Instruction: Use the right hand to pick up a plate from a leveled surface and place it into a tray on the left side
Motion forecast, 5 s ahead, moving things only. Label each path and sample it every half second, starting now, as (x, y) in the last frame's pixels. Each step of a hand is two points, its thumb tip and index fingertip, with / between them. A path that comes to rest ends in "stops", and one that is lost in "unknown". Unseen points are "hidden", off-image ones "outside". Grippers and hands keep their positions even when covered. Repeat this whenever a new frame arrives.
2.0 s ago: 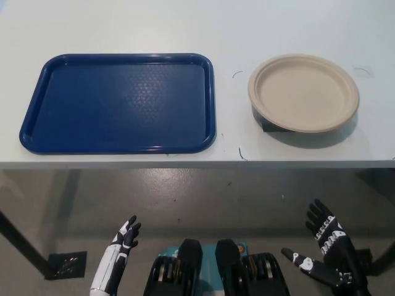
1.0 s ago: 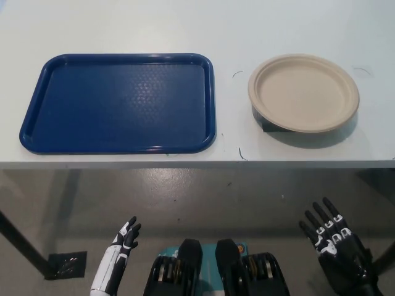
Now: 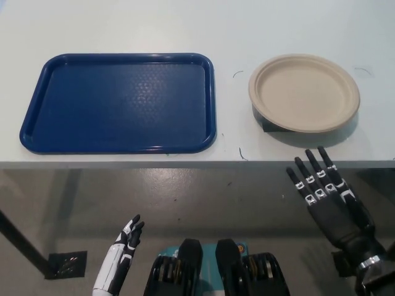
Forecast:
beige paper plate: (304, 93) (304, 93) (304, 93) (304, 93) (302, 91) (300, 87) (299, 86) stops
left robot hand: (139, 229)/(138, 215) (139, 228)/(139, 214) (140, 228)/(139, 214) (141, 229)/(140, 214) (141, 231)/(141, 214) (141, 232)/(141, 214) (142, 230)/(141, 212) (142, 228)/(141, 209) stops
right robot hand: (329, 169)/(320, 147) (325, 175)/(313, 159) (328, 170)/(316, 155) (335, 155)/(322, 141) (329, 146)/(316, 133) (322, 139)/(311, 128) (318, 139)/(307, 130) (313, 146)/(303, 137) (314, 146)/(305, 139) (318, 129)/(309, 125) (305, 109)/(302, 115)

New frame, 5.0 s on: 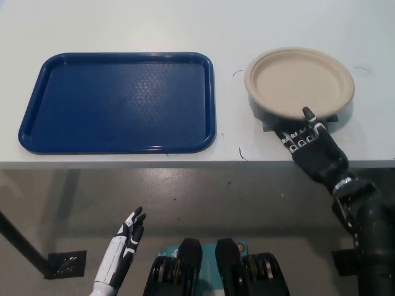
beige paper plate: (299, 83) (285, 82) (280, 80) (245, 59) (184, 51) (132, 64) (111, 79) (106, 87) stops
left robot hand: (142, 226)/(141, 207) (142, 226)/(141, 207) (141, 226)/(140, 207) (142, 226)/(141, 207) (142, 225)/(142, 206) (146, 223)/(145, 204) (149, 221)/(149, 202) (152, 220)/(152, 201) (152, 221)/(152, 202) (152, 223)/(152, 206) (154, 224)/(154, 208)
right robot hand: (305, 109)/(302, 115) (303, 105)/(297, 111) (305, 106)/(297, 109) (279, 86)/(275, 90) (222, 71)/(218, 76) (167, 78)/(171, 79) (142, 80)/(163, 74) (137, 48)/(164, 23) (178, 74)/(201, 40) (246, 160)/(265, 119) (299, 228)/(308, 182)

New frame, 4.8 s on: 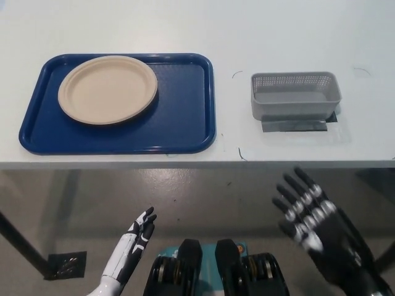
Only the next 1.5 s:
right robot hand: (281, 224)/(296, 169) (327, 234)/(327, 202) (318, 233)/(315, 203) (312, 232)/(305, 204)

